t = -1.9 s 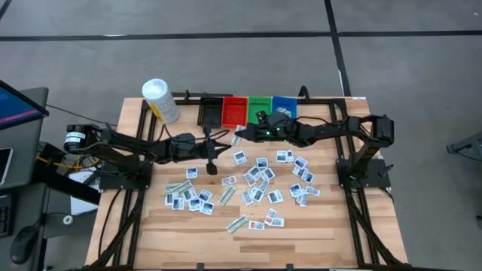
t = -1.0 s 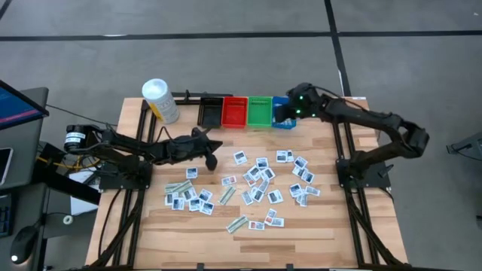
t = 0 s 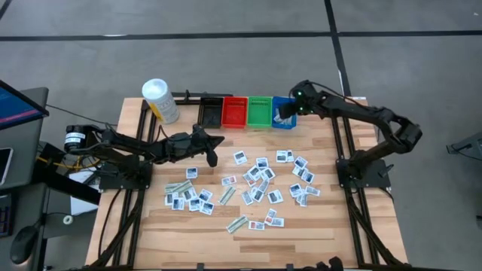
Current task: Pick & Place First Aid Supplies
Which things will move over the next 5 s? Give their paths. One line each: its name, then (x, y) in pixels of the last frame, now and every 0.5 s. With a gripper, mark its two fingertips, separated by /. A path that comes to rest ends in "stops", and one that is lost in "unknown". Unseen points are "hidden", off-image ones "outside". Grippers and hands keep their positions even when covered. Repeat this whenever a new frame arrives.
robot's left gripper: (225, 138)/(225, 139) (225, 138)/(225, 139) (228, 146)/(228, 147) (227, 165)/(227, 166) (215, 189)/(215, 190) (212, 196)/(212, 197) stops
robot's right gripper: (285, 108)/(290, 107) (281, 106)/(288, 101) (272, 135)/(275, 128) (256, 166)/(258, 160) (249, 199)/(248, 193) (240, 207)/(239, 201) (244, 218)/(242, 212) (244, 222)/(242, 216) (243, 219)/(242, 214) stops

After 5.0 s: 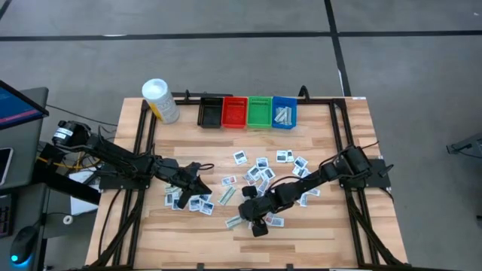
wrapped adhesive bandage: (236, 221) (238, 219) (236, 198) (238, 164) (254, 132) (276, 110) (284, 102) (282, 118) hidden (282, 118) (282, 118)
robot's left gripper: (212, 193)/(211, 194) (212, 193)/(212, 193) (213, 191)/(212, 192) (216, 177)/(216, 177) (217, 154)/(217, 154) (214, 142)/(215, 143) (213, 138)/(213, 138) (214, 139)/(214, 140) (215, 147)/(215, 147) (216, 163)/(216, 163) (215, 176)/(214, 178)
robot's right gripper: (243, 216)/(243, 216) (244, 213)/(244, 213) (240, 193)/(240, 193) (248, 158)/(248, 158) (258, 124)/(258, 124) (287, 100)/(287, 100) (291, 100)/(291, 100) (286, 105)/(288, 102) (258, 126)/(258, 122) (247, 148)/(248, 144) (256, 166)/(256, 162)

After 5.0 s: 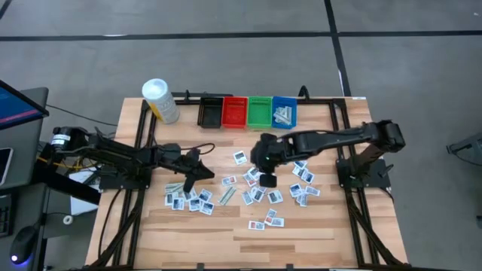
wrapped adhesive bandage: (227, 195) (227, 195) (227, 195) (227, 195) (227, 195) (230, 197) (230, 198) (229, 189) (231, 176) (235, 160) (238, 151)
robot's left gripper: (215, 176)/(214, 178) (216, 180)/(215, 186) (215, 194)/(213, 202) (223, 199)/(220, 206) (225, 202)/(221, 208) (226, 205)/(222, 211) (224, 208)/(224, 209) (227, 203)/(227, 203) (233, 172)/(233, 173) (233, 151)/(233, 152) (235, 146)/(235, 146)
robot's right gripper: (256, 166)/(256, 162) (276, 172)/(277, 168) (280, 174)/(281, 171) (280, 175)/(281, 171) (279, 175)/(280, 171) (279, 175)/(279, 171) (278, 175)/(279, 171) (276, 174)/(277, 171) (265, 172)/(265, 168) (257, 157)/(258, 153) (254, 153)/(255, 143)

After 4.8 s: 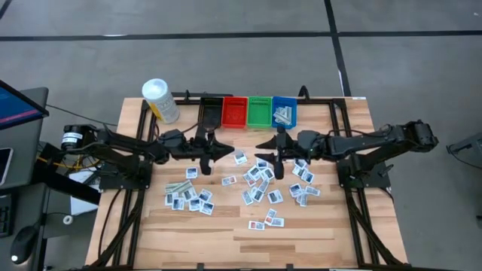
wrapped adhesive bandage: (238, 152) (238, 148) (238, 145) (238, 146) (239, 147) (239, 146) (241, 136) (257, 126) (276, 117) (284, 113) (284, 113)
robot's left gripper: (235, 148)/(235, 149) (235, 144)/(235, 144) (235, 140)/(235, 141) (235, 141)/(235, 141) (235, 141)/(235, 142) (235, 141)/(235, 142) (227, 133)/(226, 142) (223, 143)/(223, 150) (222, 153)/(222, 158) (222, 153)/(222, 159) (217, 158)/(218, 163)
robot's right gripper: (255, 154)/(256, 147) (253, 154)/(255, 143) (246, 154)/(246, 143) (237, 150)/(238, 141) (239, 151)/(239, 151) (239, 151)/(239, 151) (240, 146)/(240, 146) (266, 120)/(266, 120) (288, 110)/(288, 110) (286, 114)/(291, 112) (281, 117)/(286, 113)

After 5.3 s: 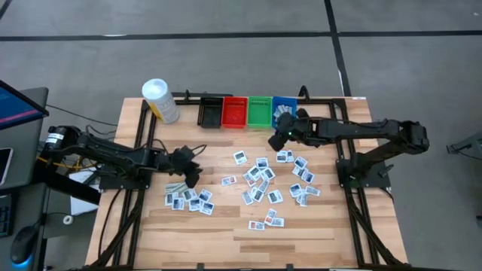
wrapped adhesive bandage: (182, 187) hidden hidden hidden hidden hidden (186, 187) (194, 186) (207, 180) (213, 175) (218, 169)
robot's left gripper: (199, 167)/(202, 171) (190, 193)/(191, 197) (198, 202)/(197, 208) (190, 186)/(191, 191) (188, 179)/(189, 184) (188, 180)/(190, 185) (191, 182)/(191, 183) (201, 181)/(201, 181) (212, 174)/(212, 174) (217, 168)/(217, 168) (220, 165)/(220, 165)
robot's right gripper: (275, 127)/(280, 123) (271, 135)/(276, 129) (271, 133)/(275, 128) (269, 137)/(273, 131) (269, 137)/(273, 132) (269, 137)/(273, 132) (269, 137)/(273, 132) (269, 138)/(273, 132) (263, 142)/(267, 136) (251, 160)/(251, 155) (247, 162)/(247, 152)

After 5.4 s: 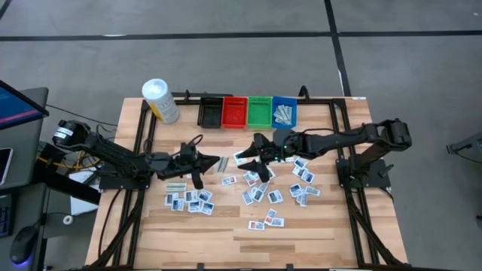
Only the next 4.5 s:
wrapped adhesive bandage: (223, 165) (223, 164) (222, 162) (224, 159) (227, 155) (241, 143) (273, 121) (284, 112) stops
robot's left gripper: (220, 158)/(220, 158) (219, 155)/(219, 155) (219, 155)/(219, 155) (219, 155)/(219, 155) (219, 153)/(219, 157) (210, 145)/(213, 153) (208, 153)/(210, 160) (208, 153)/(210, 160) (208, 154)/(210, 161) (208, 165)/(210, 173)
robot's right gripper: (238, 167)/(238, 158) (227, 166)/(226, 157) (220, 165)/(219, 158) (221, 163)/(221, 163) (221, 161)/(221, 161) (236, 142)/(236, 142) (278, 114)/(278, 114) (281, 111)/(282, 111) (278, 114)/(284, 112) (273, 119)/(279, 114)

